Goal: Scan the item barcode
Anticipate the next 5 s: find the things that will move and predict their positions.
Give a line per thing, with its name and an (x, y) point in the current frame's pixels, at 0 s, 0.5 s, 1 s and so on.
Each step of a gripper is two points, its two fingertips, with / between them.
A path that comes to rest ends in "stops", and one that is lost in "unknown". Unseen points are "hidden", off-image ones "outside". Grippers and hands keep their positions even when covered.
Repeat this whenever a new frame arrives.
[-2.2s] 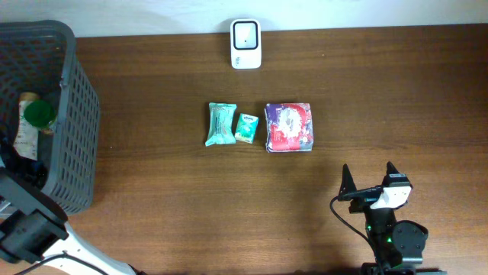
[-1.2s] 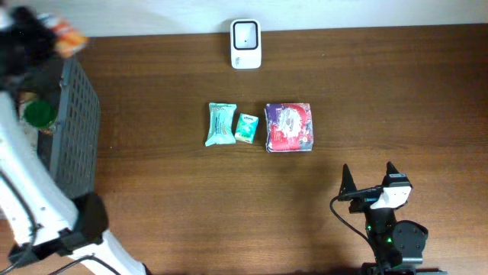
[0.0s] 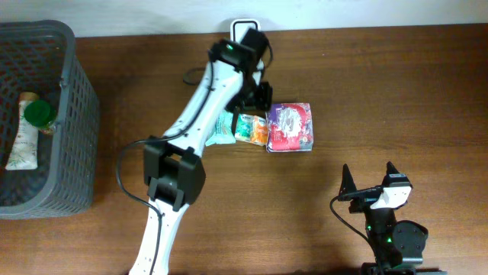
white tube with tan cap: (26, 131) hidden (26, 131) (26, 131) (26, 131) (26, 131) (26, 131) (29, 131) (33, 131) (59, 100) (97, 49)
jar with green lid: (41, 116) (41, 116) (41, 116) hidden hidden hidden (53, 105) (53, 105) (53, 105) hidden hidden
robot's left gripper: (245, 110)/(269, 109) (69, 45)/(105, 22) outside/(19, 96) (20, 152)/(55, 143) (34, 130)/(64, 127) (26, 99)/(63, 96) (9, 136)/(46, 138) (20, 141)/(53, 140) (40, 143)/(42, 143) (19, 132)/(19, 132) (80, 51)/(80, 51)

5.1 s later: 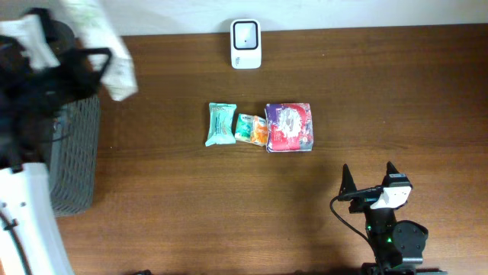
white tube with tan cap: (102, 43) (135, 71) (168, 100) (201, 128) stops
robot's left gripper: (108, 52)/(108, 52) (199, 113)/(199, 113) (199, 129)/(199, 129) (199, 135)/(211, 136) (182, 82)/(215, 84) (2, 41)/(46, 16) outside/(31, 58) (4, 79)/(43, 65) (29, 100)/(50, 91) (30, 125)/(61, 107) (32, 101)/(59, 86)

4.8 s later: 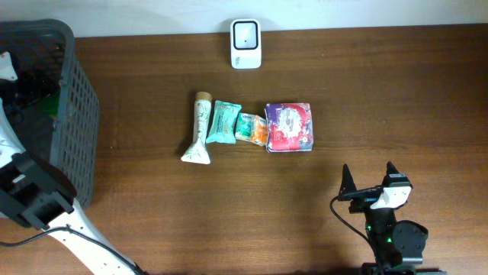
jar with green lid: (53, 105) (53, 105) (57, 105) (61, 105) (60, 103) (47, 98) (48, 45) (151, 40) (172, 99) (177, 98) (177, 96)
robot's left gripper: (29, 104)/(58, 87) (33, 108)/(61, 94) (42, 102)/(68, 89) (45, 104)/(75, 92) (51, 101)/(72, 94) (36, 95)/(57, 88) outside/(10, 34) (130, 34)/(156, 32) (160, 86)/(181, 84) (162, 88)/(187, 86) (134, 67)/(174, 63)

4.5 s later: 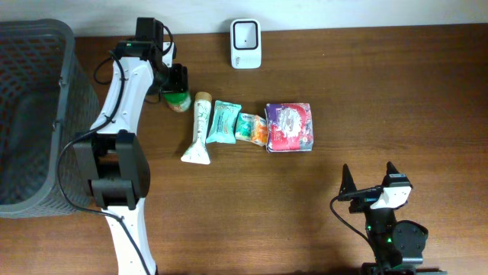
red and purple pack: (289, 128) (289, 128) (289, 128) (289, 128) (289, 128) (289, 128) (289, 128) (291, 126) (294, 124) (295, 123) (306, 120)
robot's left gripper: (162, 88)/(187, 86) (134, 67)/(174, 63) (152, 104)/(193, 100) (160, 122)/(198, 117) stops
robot's right gripper: (347, 166)/(386, 163) (347, 166)/(386, 163) (347, 166)/(386, 163) (347, 166)/(386, 163) (354, 192)/(383, 159) (344, 88)/(383, 79) (310, 101)/(336, 108) (300, 129)/(316, 136) (312, 129)/(312, 129) (307, 107)/(338, 108) (306, 128)/(306, 128)

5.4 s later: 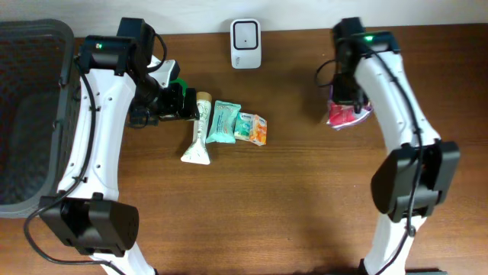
red and purple pack: (348, 106) (312, 115) (305, 119) (303, 120) (314, 109) (310, 111) (287, 87) (265, 46) (317, 47) (419, 76) (451, 92)
robot's right gripper: (357, 101)/(357, 101) (279, 122)/(297, 118) (315, 100)/(349, 103) (306, 136)/(314, 140) (351, 110)/(359, 110) (268, 106)/(305, 98) (312, 118)/(334, 128) (279, 65)/(279, 65) (252, 47)/(252, 47) (443, 71)/(443, 75) (404, 60)/(417, 82)

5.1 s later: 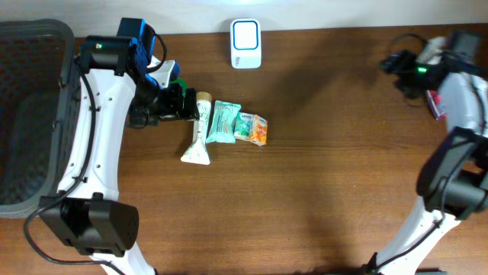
small orange packet: (258, 131) (258, 131) (263, 130) (272, 128) (275, 124) (270, 115) (264, 107) (264, 86) (264, 83) (272, 104) hidden
robot's right gripper: (373, 64)/(387, 80) (248, 123)/(272, 123) (248, 131)/(262, 129) (272, 123)/(281, 121) (289, 118)/(308, 119) (279, 130)/(280, 130) (267, 106)/(267, 106) (270, 80)/(270, 80) (257, 82)/(257, 82) (291, 77)/(291, 77) (256, 26)/(256, 26)

